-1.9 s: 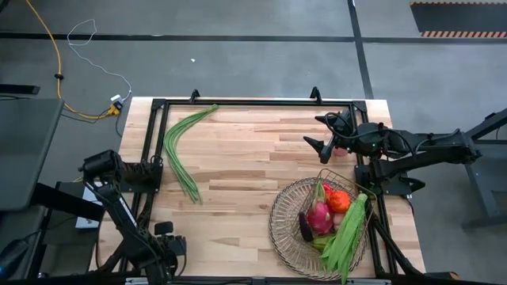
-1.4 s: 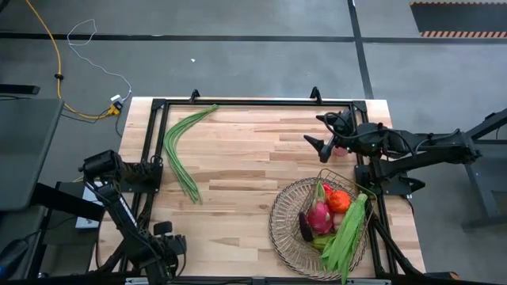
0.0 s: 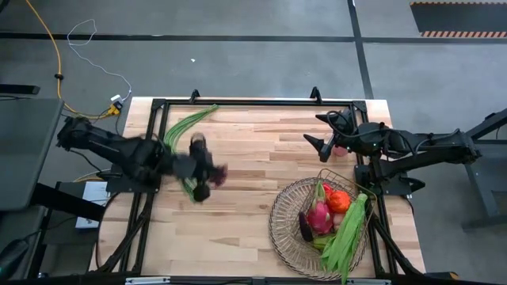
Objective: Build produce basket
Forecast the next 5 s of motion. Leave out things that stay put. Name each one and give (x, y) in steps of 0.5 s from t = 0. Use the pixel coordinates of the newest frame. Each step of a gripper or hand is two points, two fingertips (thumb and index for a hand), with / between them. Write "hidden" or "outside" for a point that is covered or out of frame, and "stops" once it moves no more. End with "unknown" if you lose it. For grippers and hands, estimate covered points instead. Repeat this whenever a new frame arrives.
purple grape bunch: (219, 175) (235, 134) (237, 127) (244, 130) (271, 150) (303, 179) (308, 202) (313, 225) (314, 233) stops
robot's left gripper: (221, 175)/(221, 175) (238, 129)/(238, 129) (240, 122)/(240, 122) (243, 122)/(243, 122) (266, 139)/(266, 139) (311, 178)/(311, 178) (327, 221)/(327, 221) (326, 235)/(326, 235) (327, 233)/(326, 235) (319, 204)/(316, 214) (287, 130)/(286, 142)
robot's right gripper: (304, 134)/(315, 116) (303, 130)/(314, 113) (303, 131)/(313, 114) (288, 145)/(296, 126) (292, 130)/(302, 111) (320, 114)/(330, 96) stops

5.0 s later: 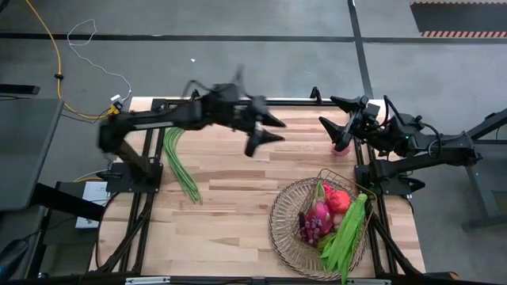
pink peach: (341, 147) (341, 147) (341, 147) (341, 147) (341, 147) (341, 147) (341, 147) (341, 147) (341, 147) (334, 127) (307, 110)
robot's left gripper: (287, 130)/(286, 142) (224, 112)/(225, 123) (212, 117)/(212, 128) (215, 129)/(215, 130) stops
robot's right gripper: (319, 117)/(330, 98) (311, 130)/(318, 112) (308, 146)/(309, 127) (307, 148)/(307, 130) (325, 121)/(343, 116) (334, 140)/(354, 140) (333, 143)/(352, 145) (333, 149)/(352, 151) (334, 146)/(352, 148) (325, 136)/(340, 135) (301, 116)/(307, 104)

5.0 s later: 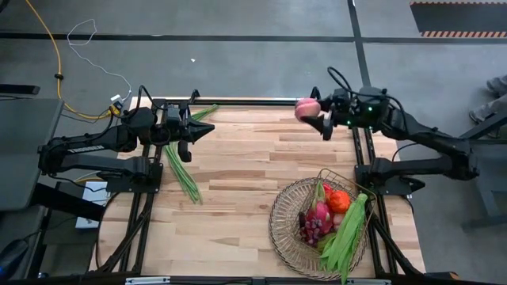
pink peach: (307, 110) (302, 121) (303, 135) (314, 154) (325, 172) (330, 185) stops
robot's right gripper: (301, 116)/(307, 104) (294, 133)/(296, 118) (300, 153)/(300, 142) (328, 198)/(335, 187) (325, 188)/(335, 176) (325, 191)/(336, 179) (326, 194)/(338, 179) (320, 162)/(332, 151) (287, 150)/(292, 134) (285, 133)/(285, 114) (285, 129)/(287, 115)

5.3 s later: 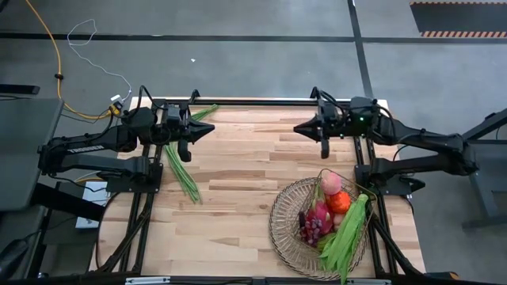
bundle of long green beans: (177, 150) (177, 150) (177, 150) (177, 150) (177, 150) (177, 150) (177, 150) (177, 150) (177, 151) (198, 131) (220, 110)
human hand: outside outside outside outside outside (189, 274)/(182, 260) (187, 272)/(181, 258) (181, 269)/(178, 255) (179, 268)/(176, 253) outside outside
robot's left gripper: (215, 127)/(215, 127) (215, 127)/(215, 127) (215, 128)/(215, 128) (216, 116)/(218, 120) (213, 97)/(224, 106) (209, 101)/(220, 110) (207, 106)/(216, 114) (206, 110)/(212, 115) (210, 112)/(210, 113) (215, 76)/(216, 77) (216, 61)/(217, 62)
robot's right gripper: (292, 129)/(292, 128) (303, 130)/(303, 130) (299, 144)/(299, 144) (300, 143)/(300, 143) (300, 144)/(300, 144) (299, 145)/(299, 145) (299, 143)/(299, 143) (299, 142)/(299, 142) (299, 142)/(299, 142) (299, 141)/(299, 141) (294, 132)/(294, 130)

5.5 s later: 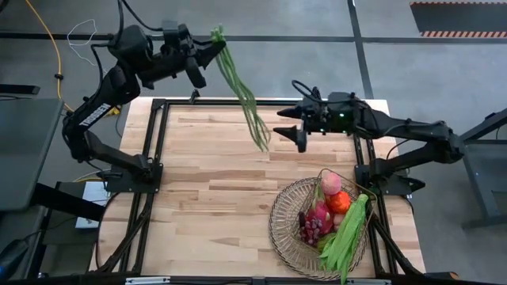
bundle of long green beans: (242, 89) (239, 87) (247, 95) (245, 91) (249, 82) (244, 83) (246, 80) (246, 81) (247, 82) (257, 87) (277, 106)
robot's left gripper: (225, 43)/(225, 43) (238, 42)/(238, 43) (244, 47)/(244, 48) (244, 45)/(244, 46) (239, 35)/(239, 36) (236, 29)/(236, 30) (234, 27)/(234, 28) (233, 25)/(233, 26) (234, 28)/(233, 29) (236, 37)/(236, 38) (259, 77)/(259, 78)
robot's right gripper: (275, 129)/(278, 115) (253, 125)/(258, 111) (236, 124)/(242, 112) (235, 126)/(240, 114) (234, 129)/(239, 116) (233, 133)/(237, 121) (233, 129)/(237, 118) (234, 126)/(235, 122) (234, 127)/(235, 126) (249, 128)/(249, 128) (274, 129)/(274, 129)

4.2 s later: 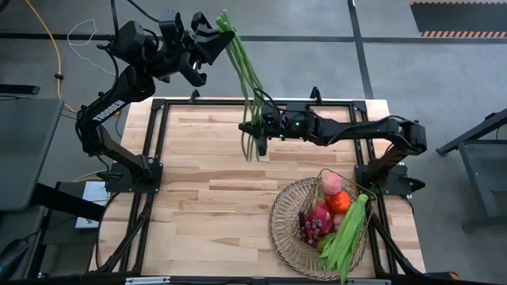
pink peach: (330, 184) (330, 184) (330, 184) (330, 184) (330, 184) (330, 184) (330, 184) (323, 185) stops
bundle of long green beans: (249, 82) (262, 90) (287, 116) (318, 148) (329, 170) (340, 193) (350, 215) (347, 221) (346, 224) (342, 226) (337, 228)
robot's left gripper: (234, 30)/(234, 31) (244, 54)/(244, 55) (271, 103)/(271, 104) (298, 170)/(298, 171) (322, 223)/(321, 223) (323, 248)/(322, 249) (333, 222)/(333, 222) (328, 231)/(328, 231) (321, 226)/(322, 227) (320, 213)/(324, 218) (328, 183)/(329, 186)
robot's right gripper: (238, 127)/(238, 127) (258, 128)/(258, 128) (291, 130)/(291, 130) (327, 131)/(327, 131) (340, 153)/(340, 153) (353, 177)/(353, 177) (365, 199)/(365, 199) (359, 199)/(359, 199) stops

